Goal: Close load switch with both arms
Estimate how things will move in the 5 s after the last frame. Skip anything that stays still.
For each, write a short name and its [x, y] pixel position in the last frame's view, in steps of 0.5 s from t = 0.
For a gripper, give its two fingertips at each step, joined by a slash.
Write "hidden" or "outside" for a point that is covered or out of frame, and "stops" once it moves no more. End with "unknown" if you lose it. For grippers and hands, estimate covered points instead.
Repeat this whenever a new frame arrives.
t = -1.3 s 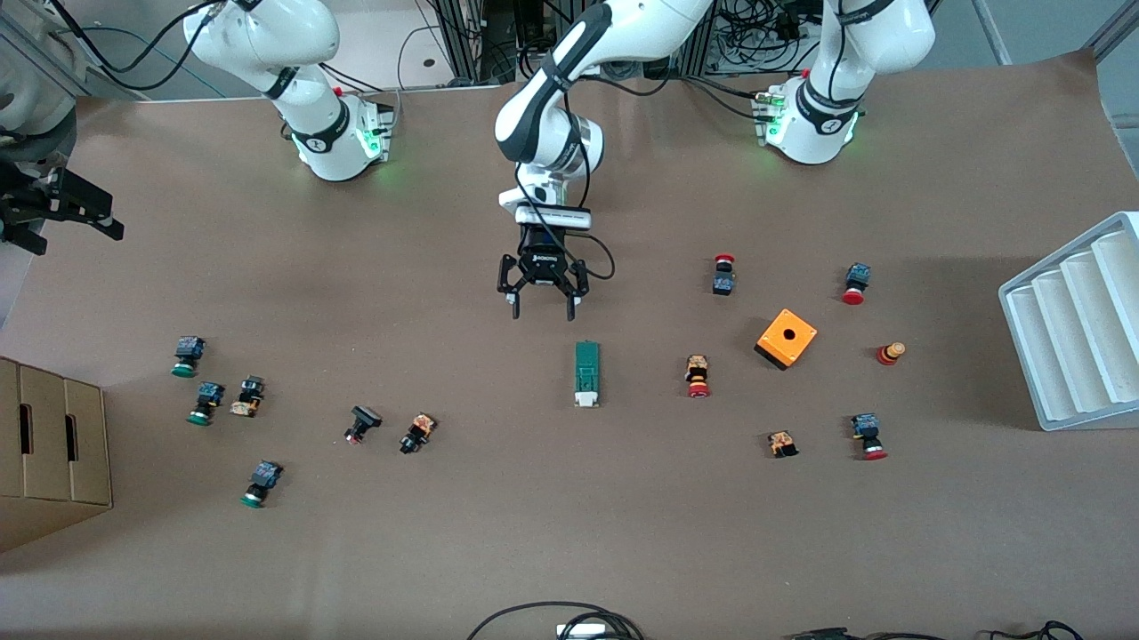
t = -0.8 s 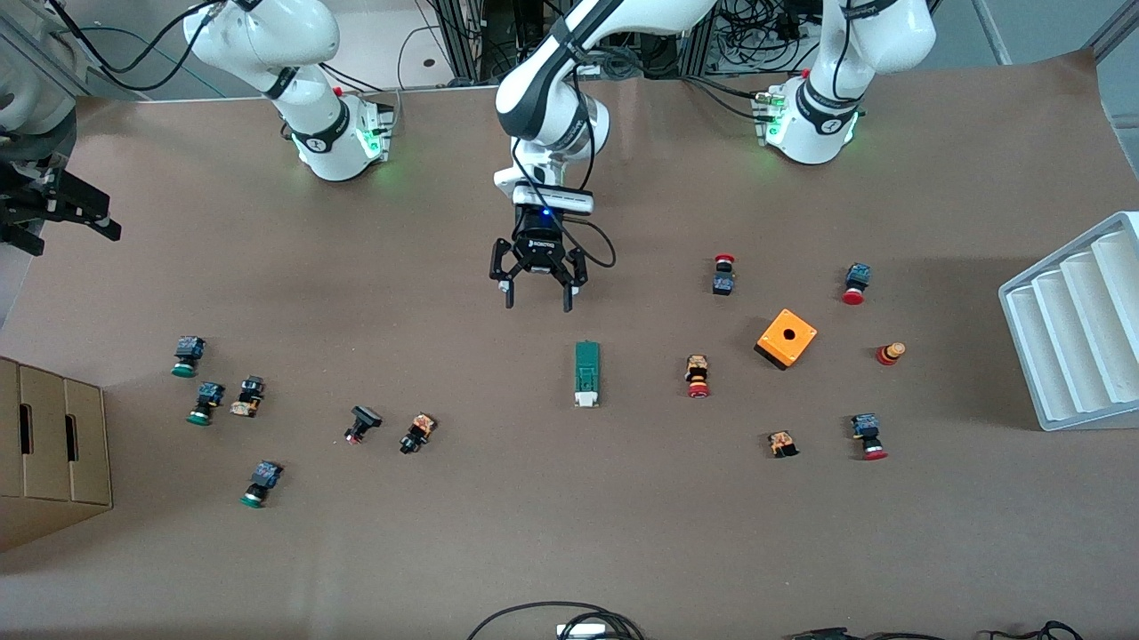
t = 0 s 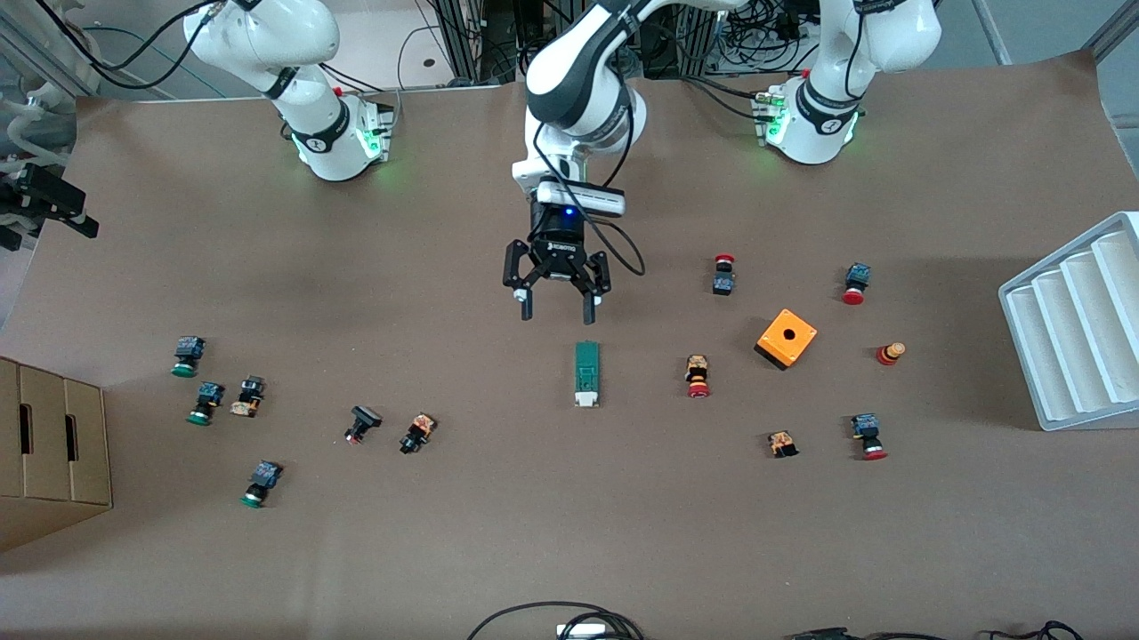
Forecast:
robot's left gripper: [529, 323]/[587, 326] [547, 336]/[606, 340] [569, 351]/[630, 354] [605, 380]/[669, 382] [612, 388]/[677, 391] [632, 383]/[701, 393] [670, 381]/[743, 393] [724, 369]/[803, 381] [748, 379]/[828, 389] [765, 382]/[844, 386] [751, 367]/[827, 368]

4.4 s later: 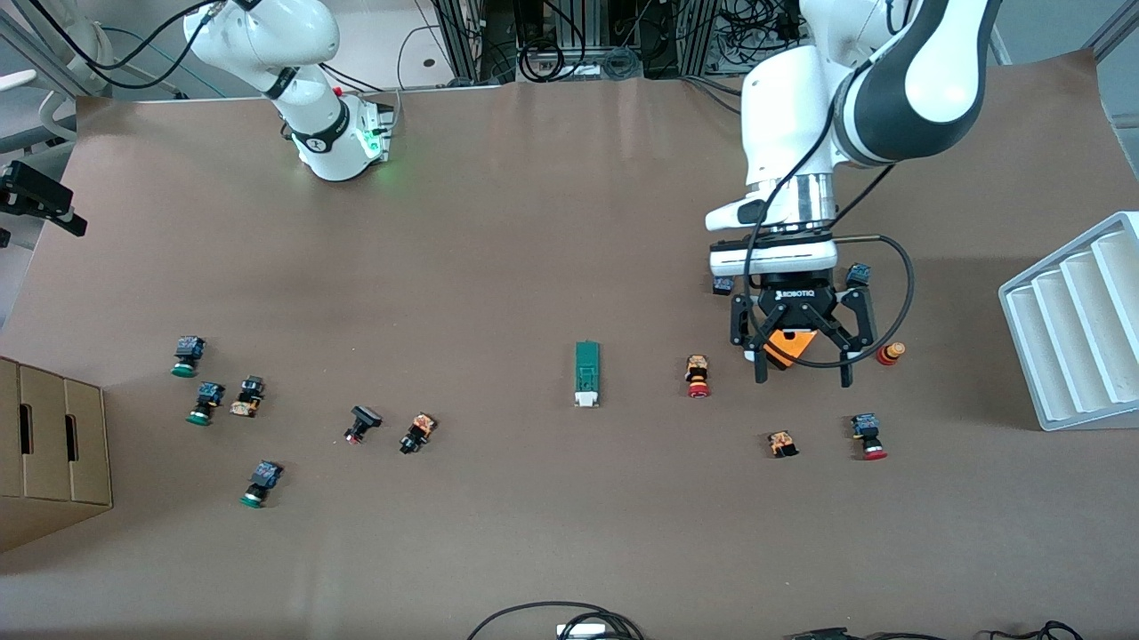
robot's left gripper: [765, 385]/[844, 389] [753, 368]/[829, 369] [747, 360]/[825, 363] [758, 340]/[843, 345] [801, 334]/[890, 335] [848, 341]/[931, 335] [896, 304]/[969, 288] [939, 285]/[1000, 261] [910, 312]/[968, 289] [944, 306]/[1005, 286] [948, 297]/[1011, 279]
robot's right gripper: [10, 240]/[82, 230] [10, 240]/[82, 230] [10, 240]/[82, 230] [10, 240]/[82, 230] [10, 240]/[82, 230] [10, 240]/[82, 230] [10, 240]/[82, 230] [12, 239]/[84, 229] [16, 233]/[87, 222] [15, 224]/[87, 212] [25, 222]/[97, 206]

